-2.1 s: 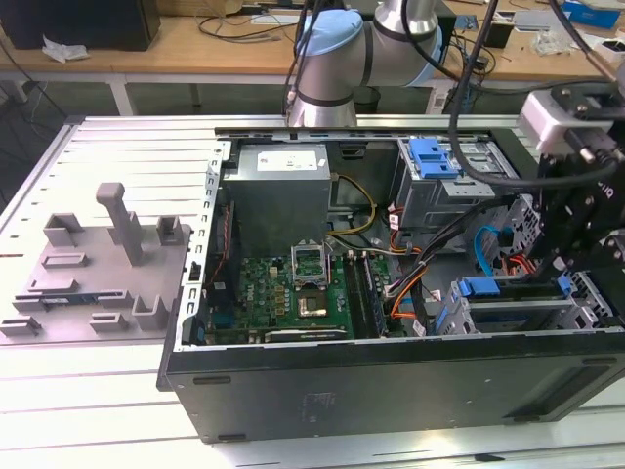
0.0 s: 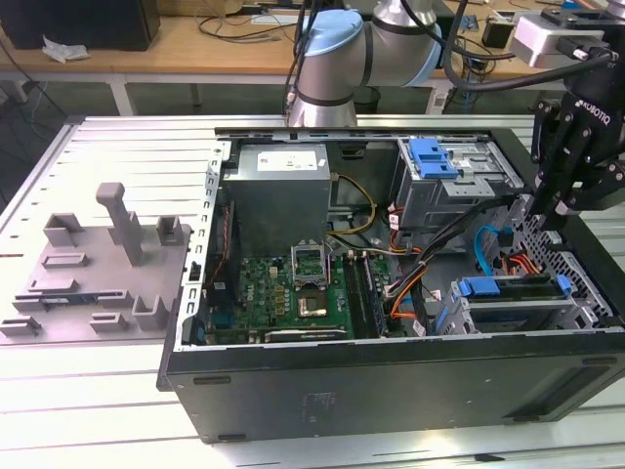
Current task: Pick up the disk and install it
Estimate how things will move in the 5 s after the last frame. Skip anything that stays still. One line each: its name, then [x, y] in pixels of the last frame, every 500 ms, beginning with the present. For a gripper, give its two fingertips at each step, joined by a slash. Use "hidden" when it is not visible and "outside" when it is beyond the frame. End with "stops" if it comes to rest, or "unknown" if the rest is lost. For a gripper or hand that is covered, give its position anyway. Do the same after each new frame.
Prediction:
gripper: [540, 214]/[550, 227] [540, 214]/[550, 227] [540, 214]/[550, 227] [540, 213]/[550, 227] [539, 215]/[550, 228] [535, 214]/[545, 226] [528, 211]/[539, 223] [522, 209]/[533, 221] [516, 210]/[526, 221] stops

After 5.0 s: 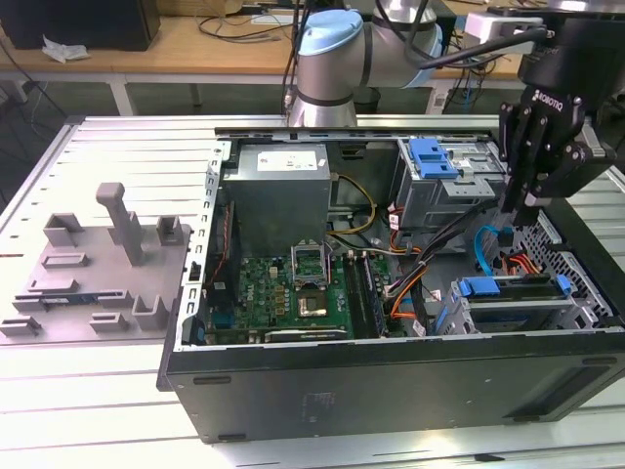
gripper: [512, 212]/[522, 224] [512, 216]/[522, 227] [511, 219]/[521, 230] [509, 220]/[519, 231] [508, 222]/[518, 233] [507, 223]/[517, 234] [507, 224]/[517, 235] [507, 225]/[517, 236] [506, 227]/[516, 238] stops

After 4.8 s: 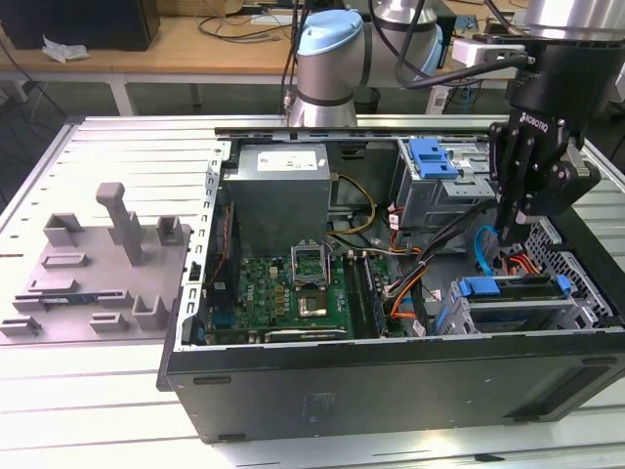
gripper: [504, 230]/[514, 241] [505, 231]/[514, 242] [508, 235]/[511, 239] [508, 236]/[511, 239] [508, 236]/[511, 240] [508, 236]/[511, 240] [509, 237]/[512, 241] [513, 239]/[516, 243] [515, 241]/[518, 245] [517, 243]/[520, 247] [519, 245]/[522, 249]

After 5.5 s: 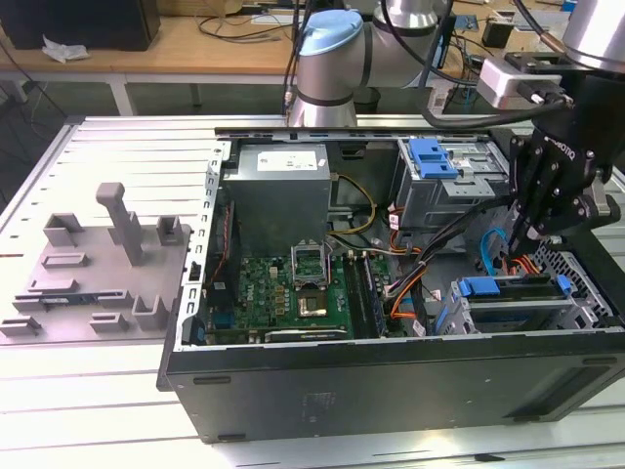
gripper: [521, 247]/[524, 251] [523, 249]/[526, 253] [524, 250]/[527, 255] [525, 251]/[527, 256] [526, 253]/[528, 257] [527, 256]/[530, 261] stops

